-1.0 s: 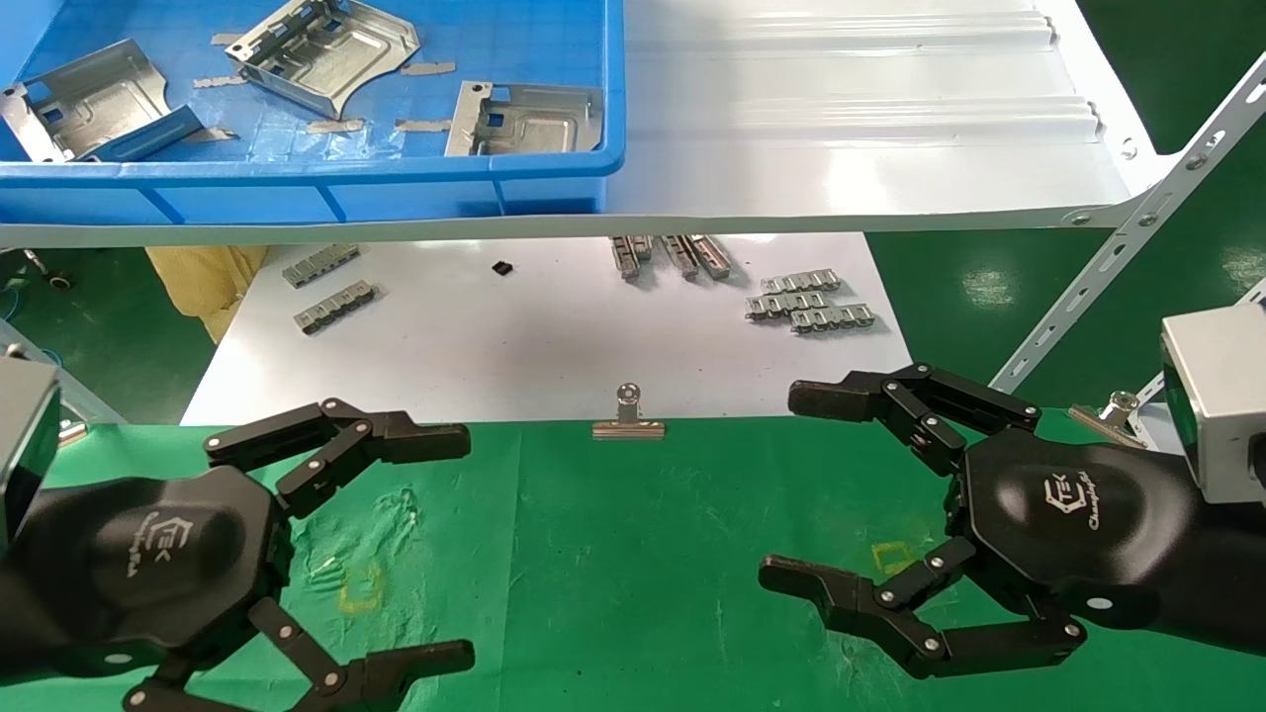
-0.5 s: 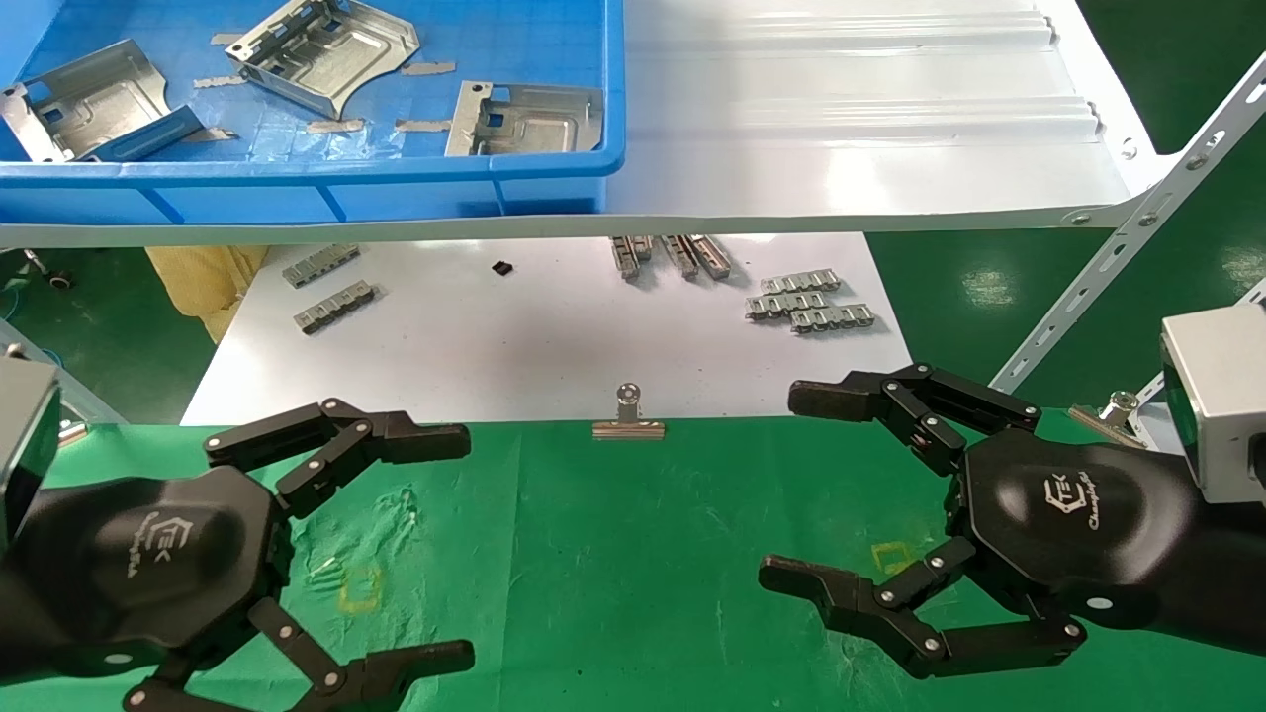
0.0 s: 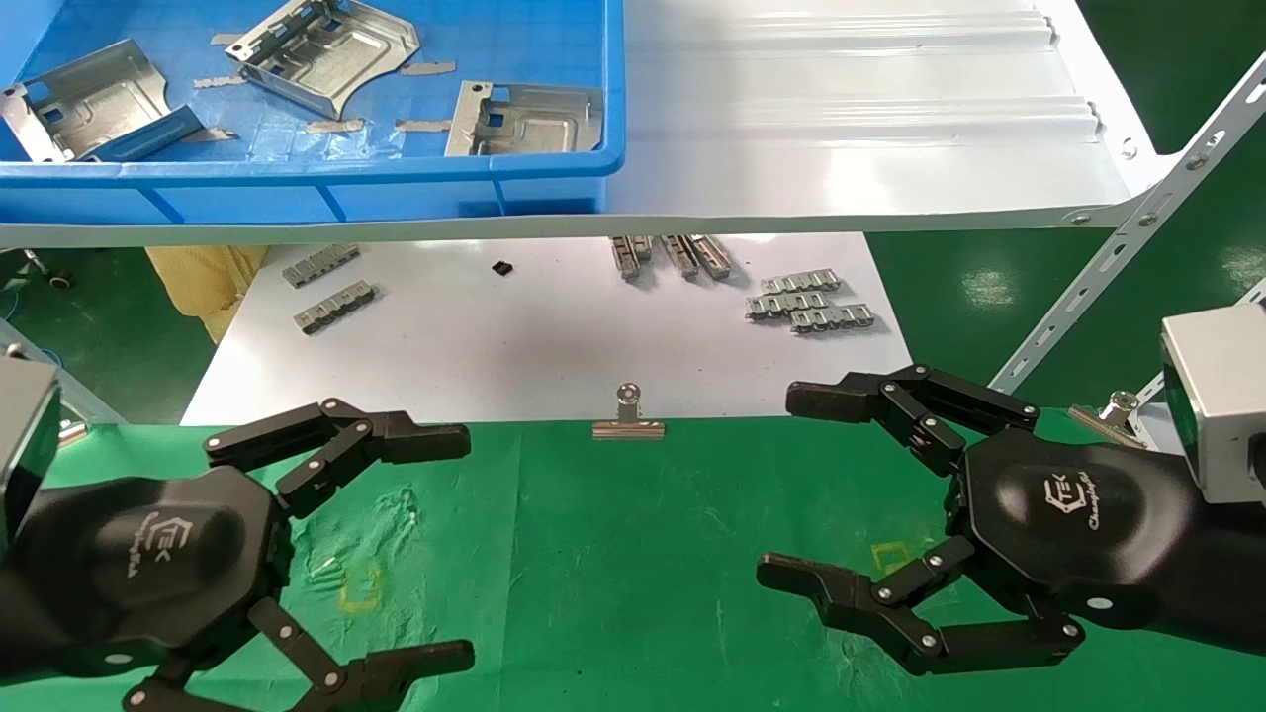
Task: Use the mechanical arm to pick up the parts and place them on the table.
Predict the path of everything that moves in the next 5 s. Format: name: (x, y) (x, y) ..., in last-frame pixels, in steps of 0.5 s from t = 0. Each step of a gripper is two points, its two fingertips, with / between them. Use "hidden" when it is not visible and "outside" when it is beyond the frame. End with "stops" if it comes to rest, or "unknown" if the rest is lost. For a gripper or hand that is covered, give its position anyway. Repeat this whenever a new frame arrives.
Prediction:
stamped silver metal bracket: (324, 51) (324, 51) (324, 51) (324, 51) (324, 51) (324, 51) (324, 51) (324, 51) (319, 51) (343, 20) (370, 80)
robot's left gripper: (475, 615)/(468, 443) (475, 615)/(468, 443) (475, 615)/(468, 443) (474, 614)/(467, 441) (467, 311)/(432, 187) outside (326, 11)/outside (319, 19)/outside (298, 7)/outside outside (364, 0)/outside
robot's right gripper: (837, 547)/(846, 414) (826, 530)/(834, 423) (813, 497)/(818, 445) (811, 476)/(812, 463) (811, 473)/(811, 466) (811, 473)/(811, 466) (811, 484)/(814, 456) (818, 514)/(826, 432) (833, 541)/(842, 417) stops

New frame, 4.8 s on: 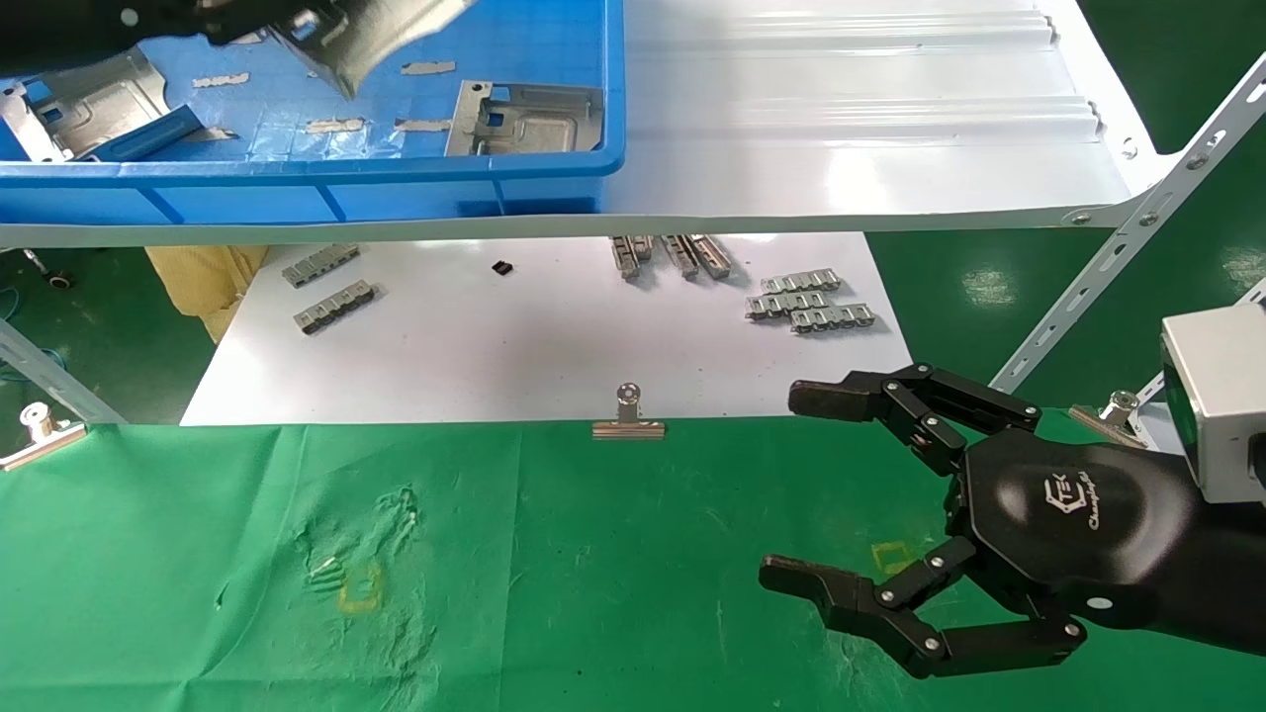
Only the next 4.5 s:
stamped silver metal bracket: (370, 14) (371, 179) (372, 319) (371, 419) (370, 519) (370, 579) stops
robot's left gripper: outside (365, 79)/(357, 64) (381, 311)/(377, 294) (389, 490)/(390, 476) (383, 516)/(385, 502) (377, 478)/(375, 446) (367, 452)/(352, 389) (392, 460)/(370, 372) (424, 462)/(399, 363) (448, 489)/(427, 372)

